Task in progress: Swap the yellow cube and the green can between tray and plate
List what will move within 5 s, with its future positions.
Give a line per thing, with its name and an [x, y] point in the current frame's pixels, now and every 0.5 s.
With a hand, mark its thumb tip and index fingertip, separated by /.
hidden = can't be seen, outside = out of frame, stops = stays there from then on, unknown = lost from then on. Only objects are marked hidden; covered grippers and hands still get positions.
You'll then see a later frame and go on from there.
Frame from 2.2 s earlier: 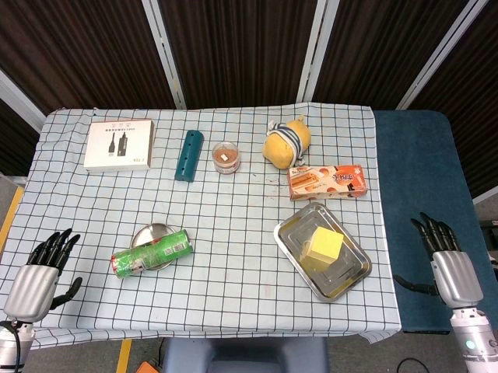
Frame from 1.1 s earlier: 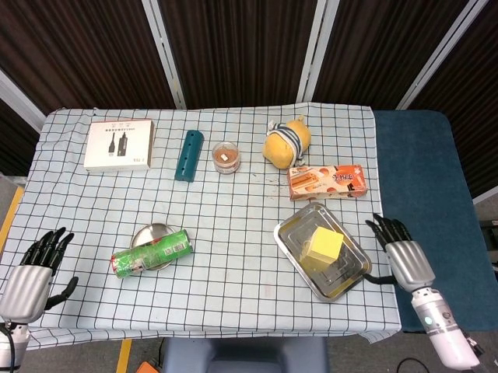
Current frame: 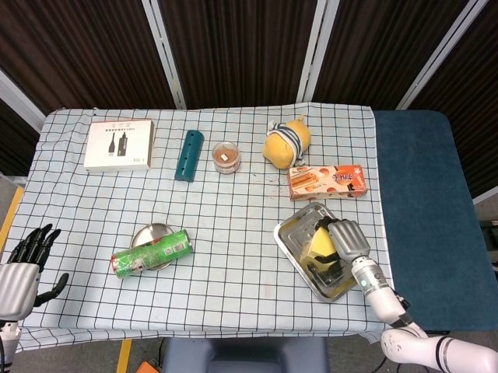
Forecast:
yellow cube: [322, 246] [305, 230] [258, 214] [242, 213] [246, 222] stops
green can: [152, 253] [152, 253] [152, 253] [152, 253] [152, 253] [152, 253] [152, 253] [152, 253] [152, 253] [155, 253] [179, 258]
left robot hand: [67, 274]/[61, 229] [63, 273]/[56, 228] [63, 273]/[57, 228] [61, 272]/[54, 228] [64, 273]/[58, 229] [80, 274]/[78, 230] [114, 275]/[117, 232] [143, 276]/[150, 235] [161, 272]/[170, 233] [163, 267]/[170, 230] [186, 272]/[195, 237]
right robot hand: [315, 258]/[316, 226] [296, 241]/[299, 212] [250, 227]/[248, 198] [232, 221]/[226, 186] [263, 227]/[253, 177] [335, 242]/[335, 188] [385, 264]/[400, 208] [390, 269]/[408, 212] [390, 271]/[409, 213] stops

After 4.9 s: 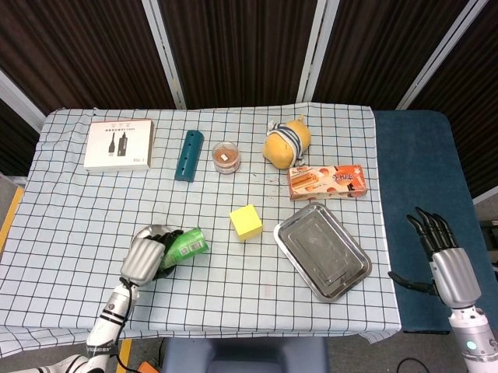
yellow cube: [246, 222] [246, 222] [246, 222] [246, 222] [246, 222] [246, 222] [246, 222] [246, 223] [235, 220] [197, 222] [155, 234]
green can: [167, 253] [226, 278] [240, 274] [237, 267] stops
left robot hand: [174, 267]/[182, 232] [230, 291]/[247, 258] [243, 288]/[261, 256] [238, 282]/[258, 249] [236, 275]/[255, 239] [258, 257]/[279, 221] [254, 246]/[273, 210] [253, 240]/[271, 206] [243, 233]/[255, 204] [206, 232]/[212, 207] [162, 240]/[167, 212]
right robot hand: [388, 273]/[407, 215] [392, 277]/[411, 218] [392, 278]/[409, 219] [392, 279]/[409, 219] [391, 280]/[405, 221] [388, 284]/[401, 225] [388, 286]/[400, 225] [388, 287]/[398, 226] [387, 287]/[396, 227] [385, 287]/[394, 227] [383, 287]/[392, 227]

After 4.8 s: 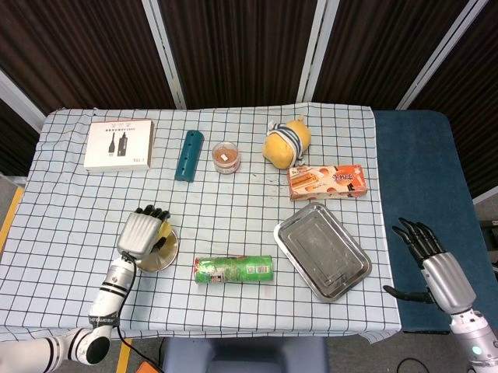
yellow cube: [156, 232] [154, 238] [150, 241] stops
green can: [233, 269] [233, 269] [233, 269] [233, 269] [233, 269] [233, 269] [233, 269] [235, 265] [251, 246] [305, 245] [323, 246]
left robot hand: [165, 239]/[169, 214] [157, 243]/[165, 209] [141, 245]/[148, 206] [90, 261]/[87, 219] [64, 267]/[56, 225] [51, 266]/[39, 223] [44, 266]/[30, 223] [43, 266]/[29, 223] [43, 267]/[30, 224] [48, 268]/[37, 226] [53, 270]/[43, 227]
right robot hand: [384, 287]/[392, 227] [383, 286]/[392, 226] [382, 285]/[391, 226] [365, 286]/[367, 227] [308, 293]/[291, 239] [265, 294]/[243, 244] [240, 288]/[226, 253] [238, 276]/[234, 250] [252, 259]/[251, 232] [307, 261]/[307, 233] [326, 263]/[326, 230]

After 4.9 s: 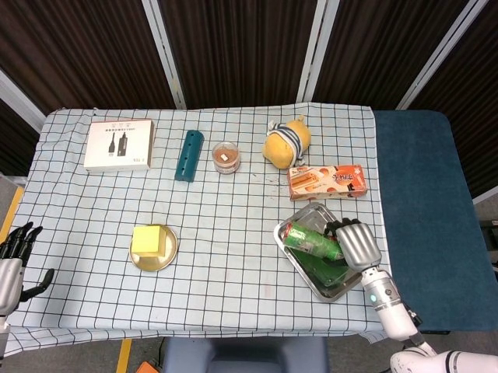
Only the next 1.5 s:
left robot hand: [52, 270]/[42, 227] [55, 270]/[45, 228] [56, 270]/[46, 228] [61, 270]/[53, 227]
right robot hand: [325, 261]/[325, 234] [331, 268]/[327, 216] [379, 241]/[398, 184] [402, 248]/[429, 195]

